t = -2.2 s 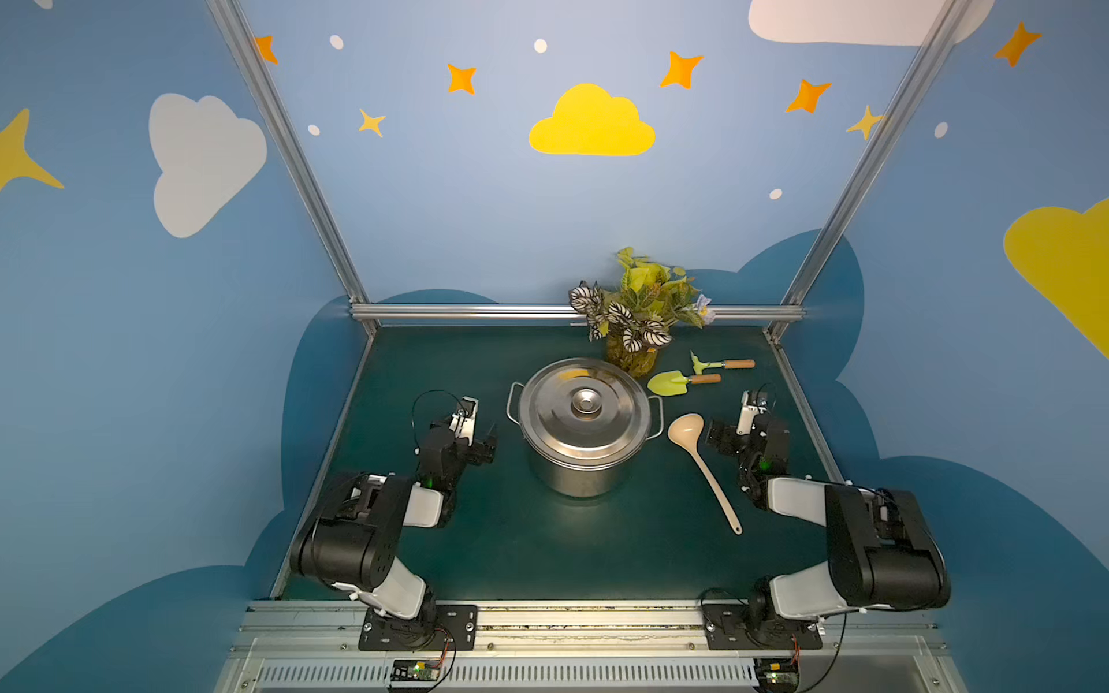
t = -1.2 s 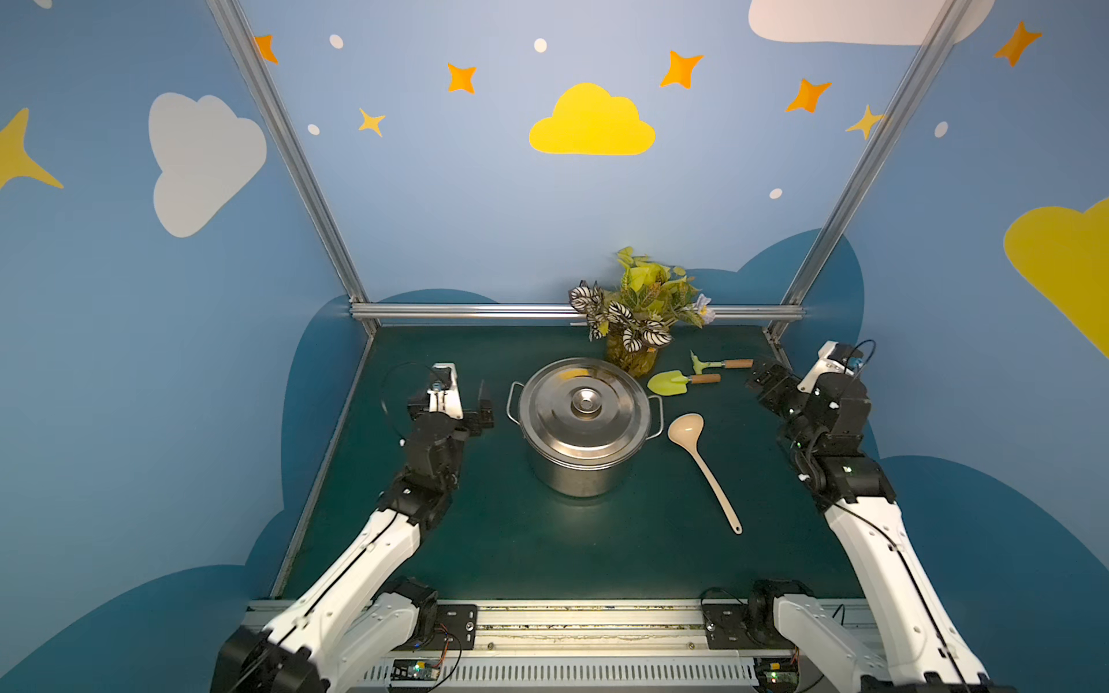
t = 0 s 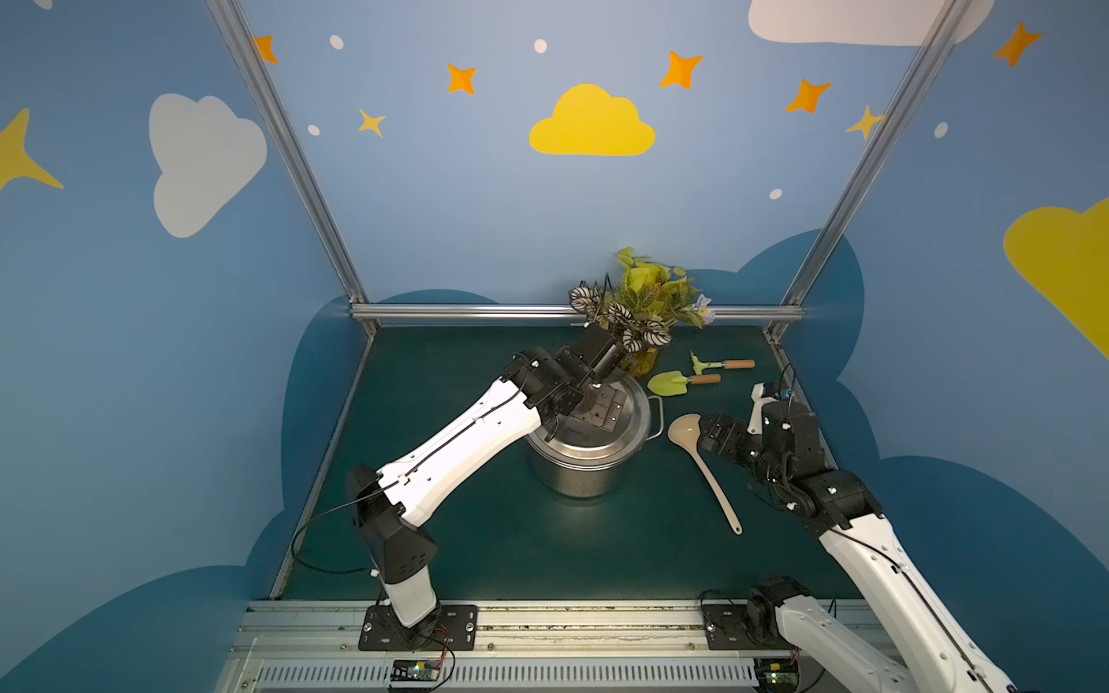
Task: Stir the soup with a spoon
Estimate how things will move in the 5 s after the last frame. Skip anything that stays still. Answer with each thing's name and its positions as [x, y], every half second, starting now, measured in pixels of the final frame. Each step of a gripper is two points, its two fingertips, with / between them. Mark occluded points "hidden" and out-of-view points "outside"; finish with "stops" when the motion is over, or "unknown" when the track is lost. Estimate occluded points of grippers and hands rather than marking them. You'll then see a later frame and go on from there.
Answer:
steel pot lid: [584, 409] [584, 409] [584, 409] [584, 409] [552, 392] [487, 413] [429, 452] [427, 463] stops
beige ladle: [700, 463] [700, 463] [700, 463] [700, 463] [700, 463] [700, 463] [700, 463] [700, 463] [701, 462] [705, 459] [711, 435]
left gripper: [600, 416]/[582, 397] [591, 416]/[579, 397] [588, 412]/[581, 398] [587, 411]/[582, 398] [556, 394]/[550, 381] [492, 416]/[487, 402] [432, 455]/[429, 441] [428, 467]/[425, 451] [432, 467]/[428, 445] [453, 446]/[446, 424] [483, 434]/[477, 412]
right gripper: [698, 440]/[716, 416] [698, 440]/[716, 416] [698, 440]/[716, 416] [699, 444]/[718, 419] [717, 452]/[736, 427] [723, 463]/[741, 437] [717, 475]/[735, 450] [707, 486]/[731, 470] [703, 485]/[728, 475] [702, 483]/[718, 476] [700, 466]/[708, 459]

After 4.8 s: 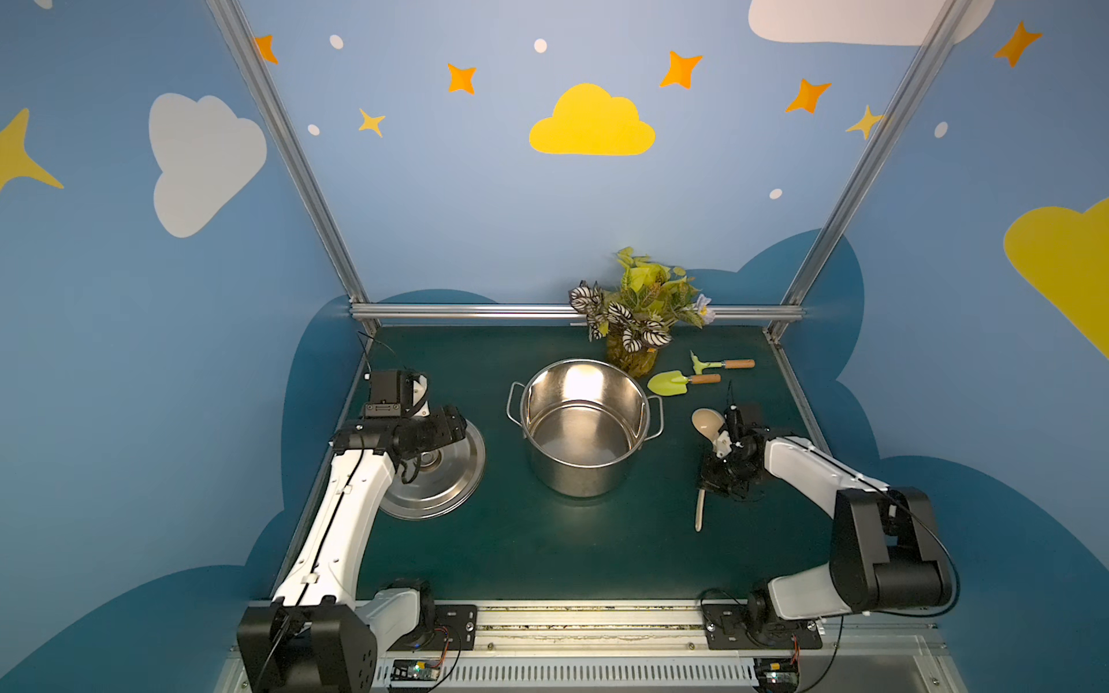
beige ladle: [707, 457] [705, 410] [639, 370] [607, 361] [606, 360] [589, 364] [586, 367] [566, 361] [544, 360] [532, 358] [529, 355]
left gripper: [464, 435]/[456, 412] [512, 437]/[508, 416] [607, 467]/[605, 447] [625, 463]/[618, 441] [605, 438]/[598, 414] [607, 436]/[601, 417] [600, 435]/[598, 424] [591, 422]/[590, 415] [584, 410]/[581, 403] [573, 404]/[567, 397] [579, 397]/[574, 390]
right gripper: [702, 482]/[712, 476] [690, 448]/[696, 439] [623, 413]/[628, 406] [593, 407]/[596, 399] [593, 404]/[596, 395] [576, 410]/[579, 400] [571, 415]/[574, 397] [604, 425]/[606, 406] [576, 428]/[582, 409] stops

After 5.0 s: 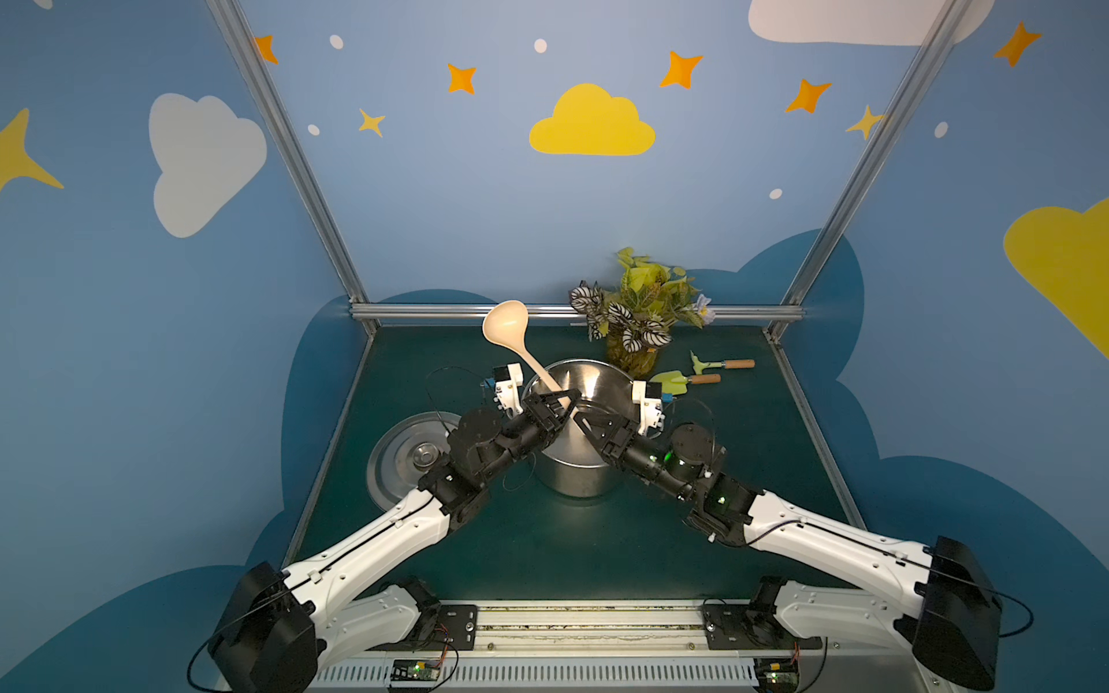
beige ladle: [529, 355] [526, 357] [533, 361] [557, 367] [586, 385] [618, 406] [628, 403] [618, 396] [596, 400] [577, 431] [631, 428]
left gripper: [579, 397]/[574, 390] [578, 397]/[572, 389] [568, 400]/[560, 387] [553, 400]/[543, 389] [535, 406]/[527, 392] [517, 414]/[511, 394] [513, 413]/[510, 396] stops
right gripper: [574, 419]/[584, 405] [571, 417]/[578, 410] [577, 415]/[583, 408] [597, 411]/[603, 406] [627, 413]/[630, 407] [659, 415]/[659, 409] [662, 405]/[661, 398] [647, 392]/[645, 385] [624, 392]/[620, 385] [603, 419]/[598, 414] [648, 418]/[643, 412]

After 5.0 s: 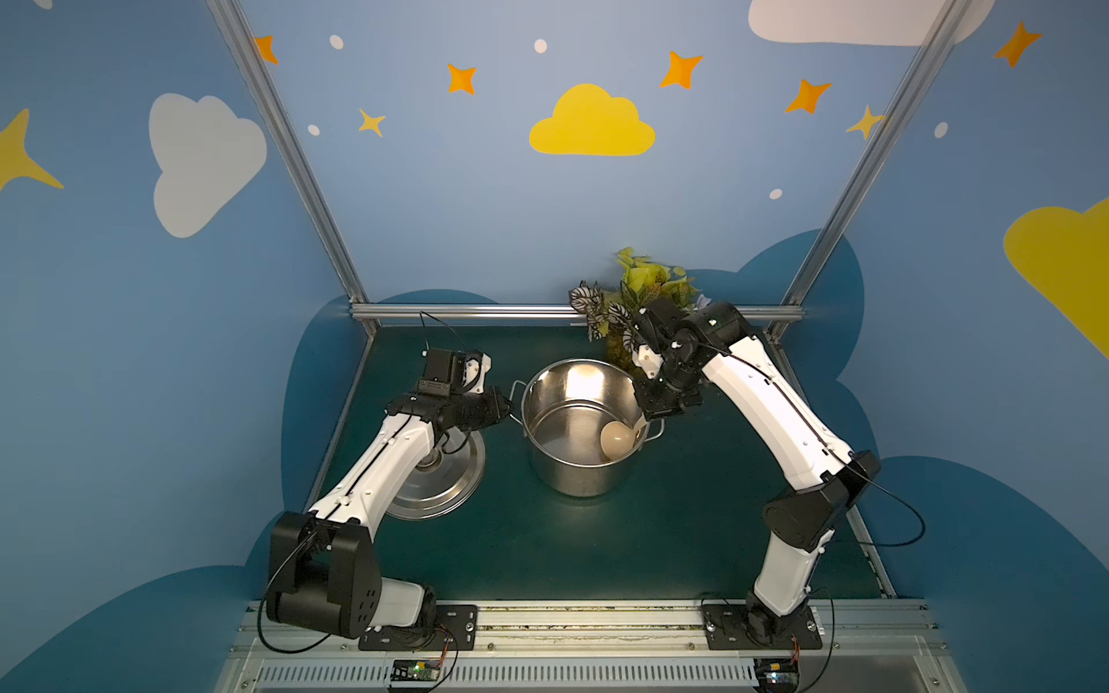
beige ladle: [631, 428] [613, 398] [573, 409] [582, 434] [618, 424] [613, 406] [571, 413] [577, 438] [619, 426] [599, 400] [566, 415]
right gripper: [648, 418]/[643, 412] [631, 388]/[626, 383] [595, 397]/[589, 392] [600, 425]/[595, 420] [632, 416]/[627, 411] [627, 398]/[622, 393] [591, 396]/[586, 391] [594, 426]/[589, 420] [638, 414]/[633, 409] [615, 385]/[610, 381] [581, 399]/[576, 396]

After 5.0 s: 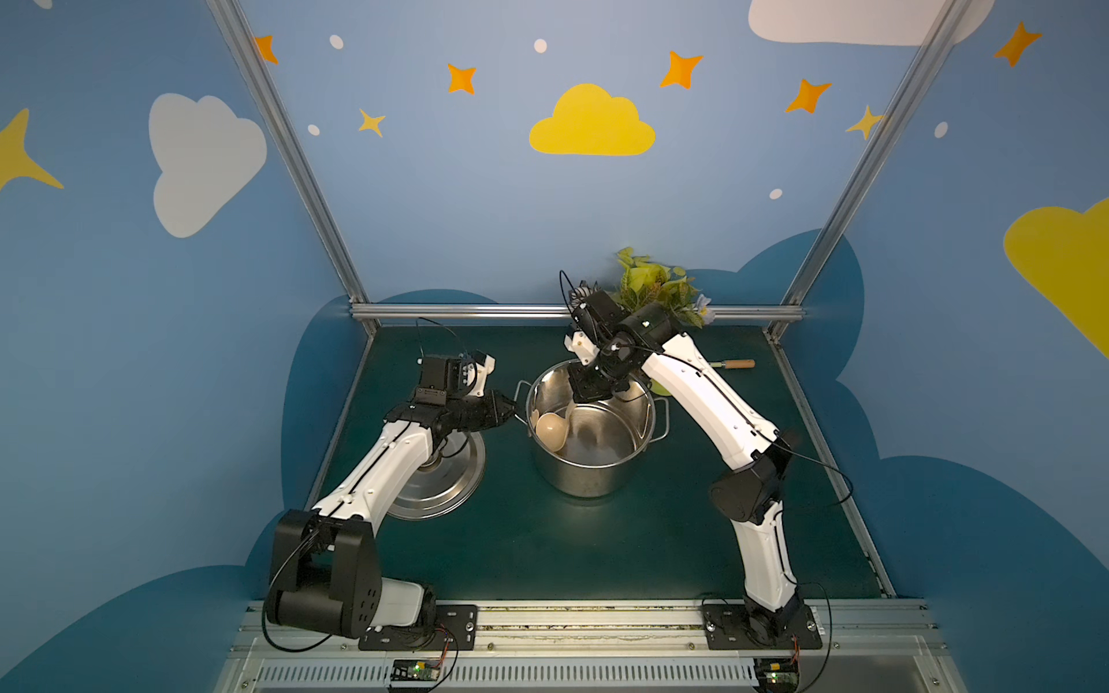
beige ladle: [563, 416] [596, 440] [623, 410] [591, 405] [574, 431] [619, 424] [614, 401] [578, 408] [569, 433] [625, 433] [615, 404]
right gripper: [579, 400]/[574, 397] [613, 430]/[608, 424] [638, 396]/[633, 391] [609, 390]/[604, 386] [590, 417]/[584, 412] [634, 414]/[629, 409] [629, 387]/[624, 384] [595, 388]/[590, 384] [583, 418]/[578, 414] [640, 417]/[635, 412] [628, 383]/[623, 380]

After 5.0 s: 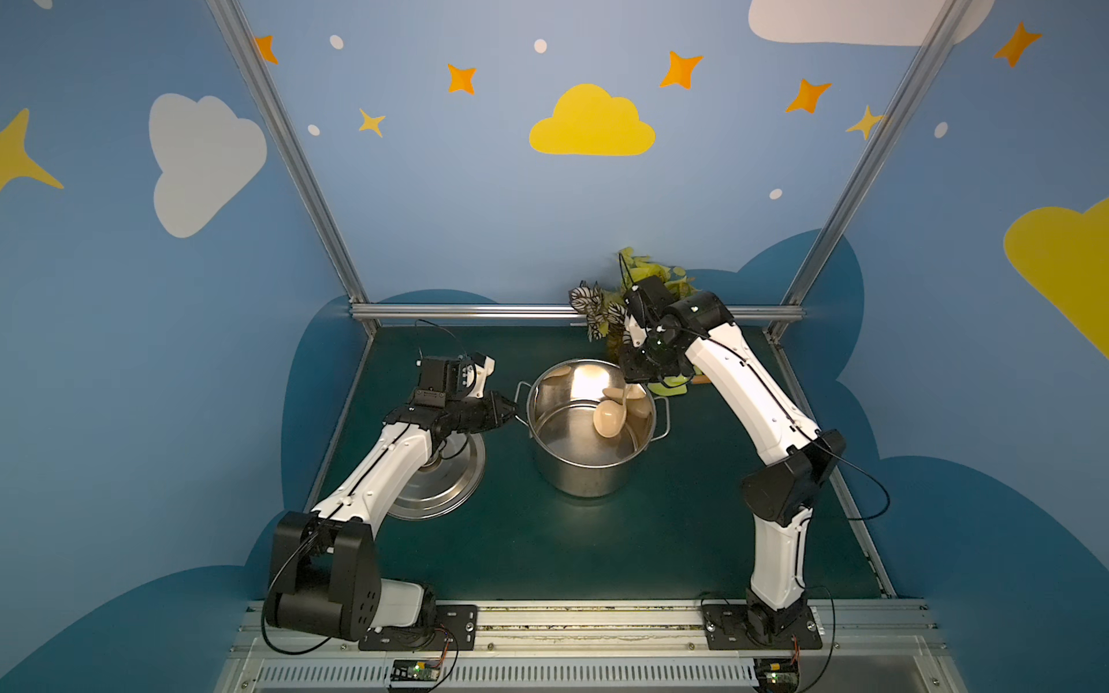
beige ladle: [619, 404] [570, 407] [567, 435] [627, 435] [615, 402] [567, 411] [571, 434] [617, 437] [613, 413] [586, 401] [561, 423]
right gripper: [631, 383]/[626, 379] [586, 385]/[580, 381] [582, 426]/[577, 421] [645, 428]/[639, 423] [631, 383]/[626, 379] [582, 392]/[577, 388] [586, 419]/[581, 415] [636, 426]/[631, 421] [632, 398]/[627, 394] [604, 383]/[599, 380] [579, 405]/[574, 402]

